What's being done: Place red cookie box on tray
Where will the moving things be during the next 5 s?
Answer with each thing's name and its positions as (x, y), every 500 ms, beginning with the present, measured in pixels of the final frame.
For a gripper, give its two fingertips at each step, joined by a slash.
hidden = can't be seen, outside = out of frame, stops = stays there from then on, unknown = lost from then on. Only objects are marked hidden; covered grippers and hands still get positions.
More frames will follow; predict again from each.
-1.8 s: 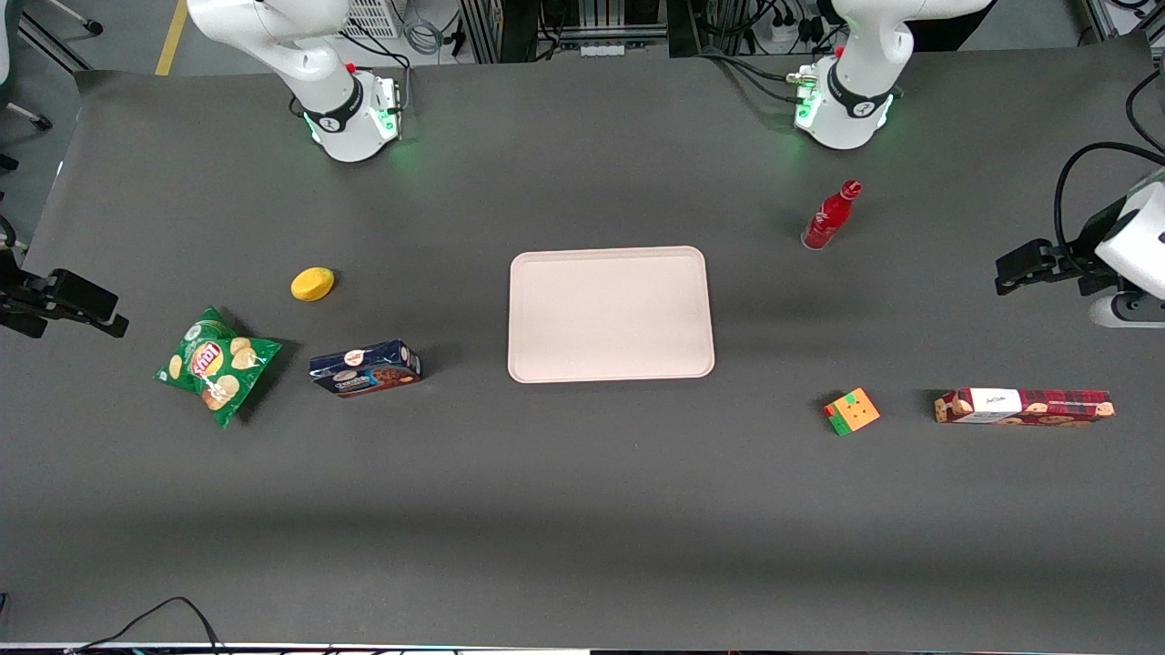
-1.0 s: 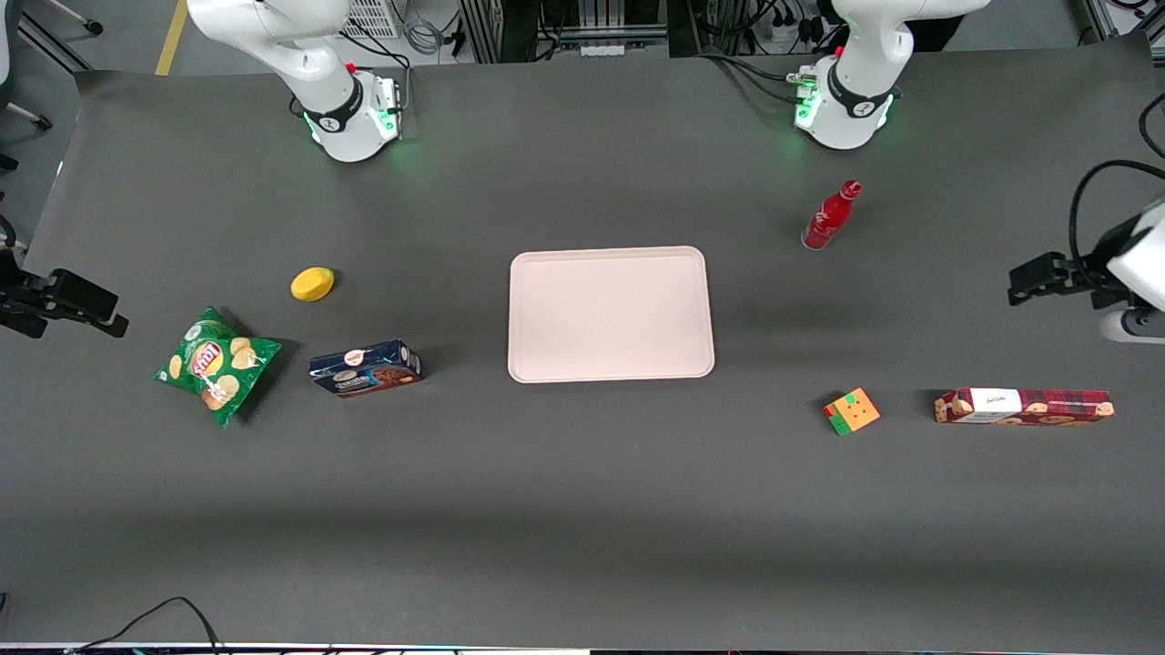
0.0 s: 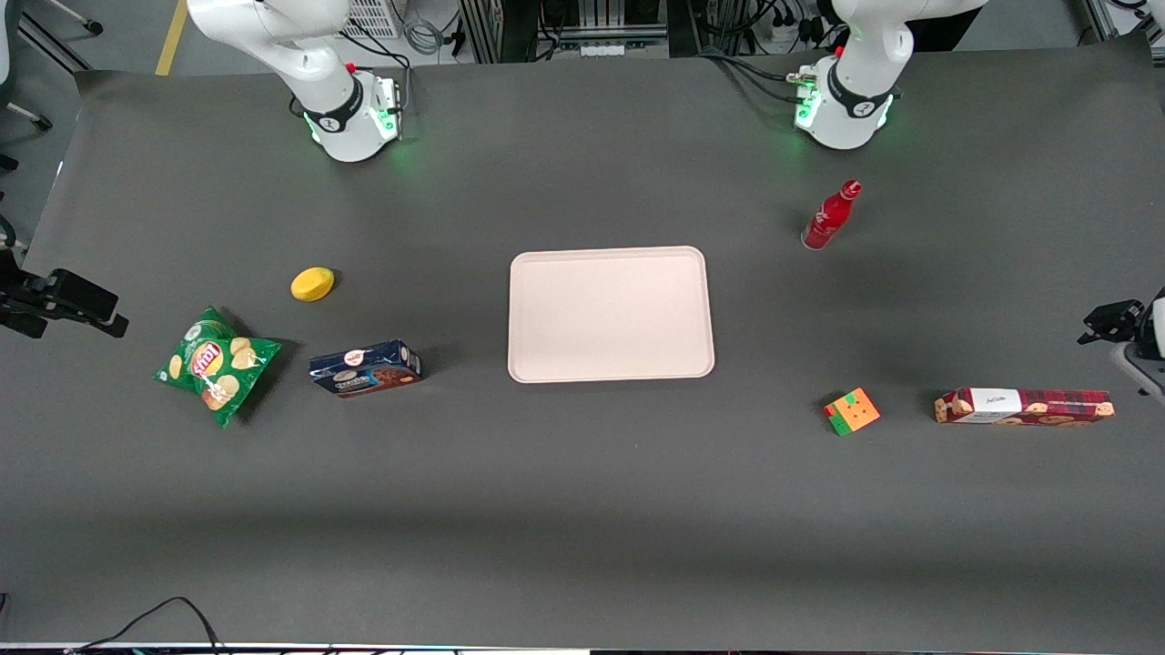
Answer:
red cookie box: (1023, 406) (1023, 406) (1023, 406) (1023, 406) (1023, 406) (1023, 406) (1023, 404) (1027, 412) (1067, 432) (1113, 428) (1069, 435)
gripper: (1084, 339)/(1141, 386) (1072, 370)/(1096, 427) (1043, 369)/(1057, 423) (1023, 363)/(1037, 413) (1029, 367)/(1045, 416) (1013, 366)/(1029, 414) (1011, 381)/(1024, 418) (1020, 404)/(1025, 417) (1065, 428)/(1070, 441) (1128, 419)/(1137, 434) (1063, 417)/(1076, 431)

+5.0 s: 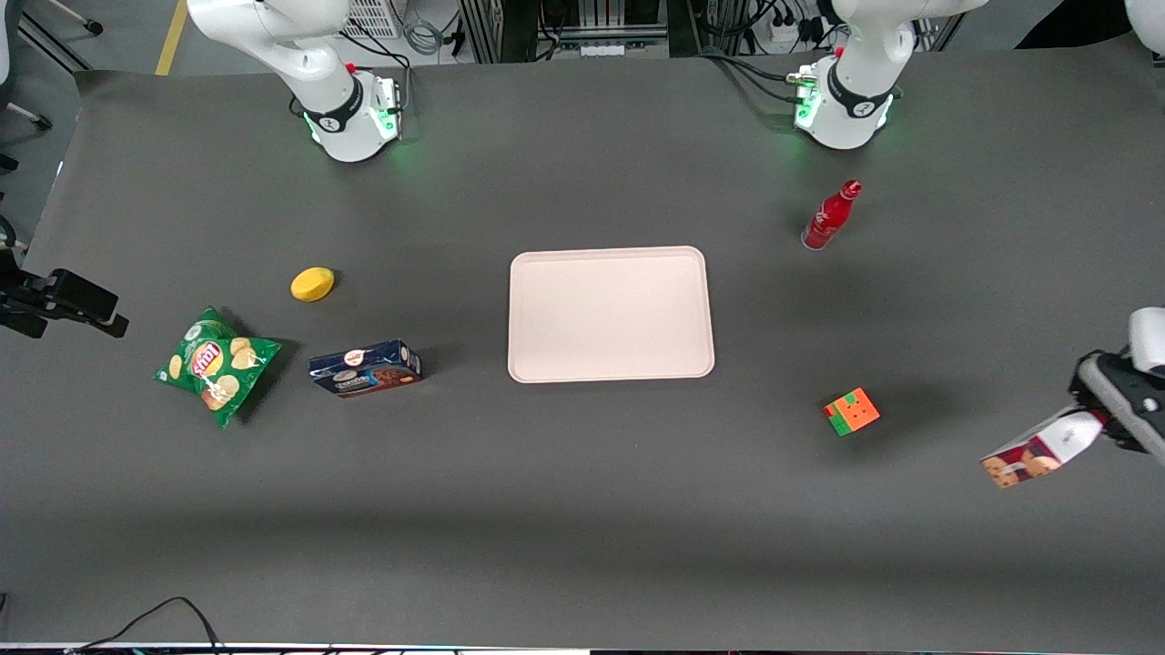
red cookie box: (1069, 435) (930, 420) (820, 396) (735, 373) (703, 354) (683, 335) (678, 320) (672, 304) stops
gripper: (1062, 418)/(1074, 431) (920, 415)/(934, 424) (804, 391)/(818, 394) (715, 373)/(728, 373) (690, 358)/(702, 358) (672, 335)/(683, 334) (659, 310)/(671, 310) (665, 297)/(677, 297) (658, 294)/(679, 294) (648, 305)/(697, 303) (697, 326)/(757, 330)

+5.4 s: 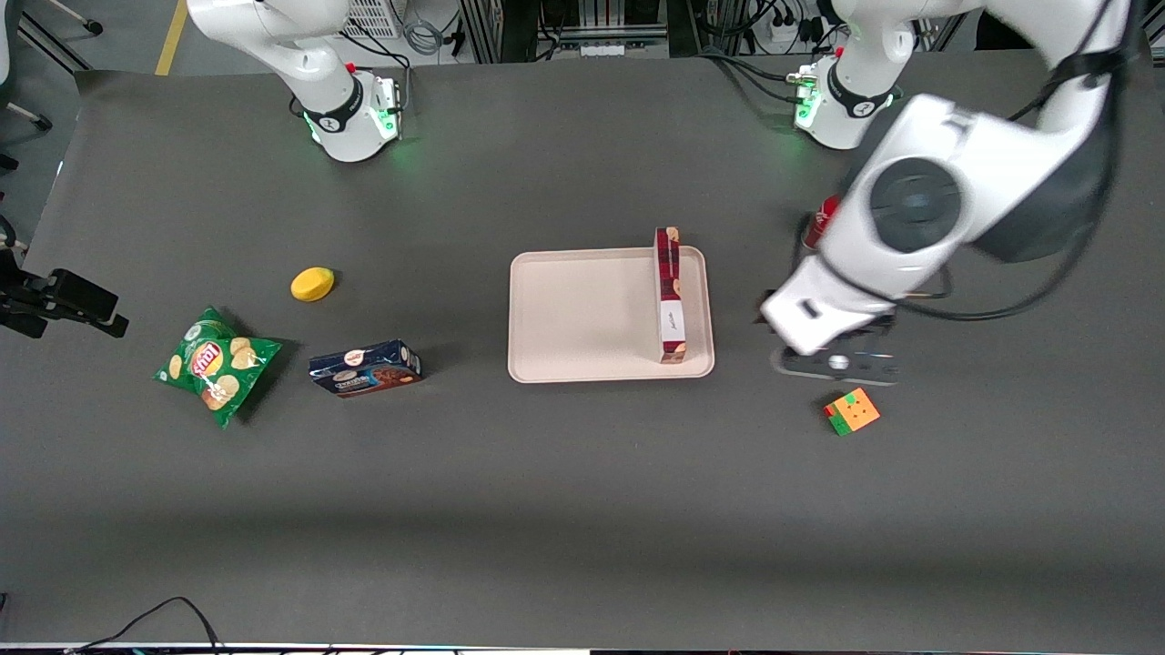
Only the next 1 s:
gripper: (784, 327)/(853, 333) (950, 320)/(1025, 325) (961, 272)/(1037, 274)

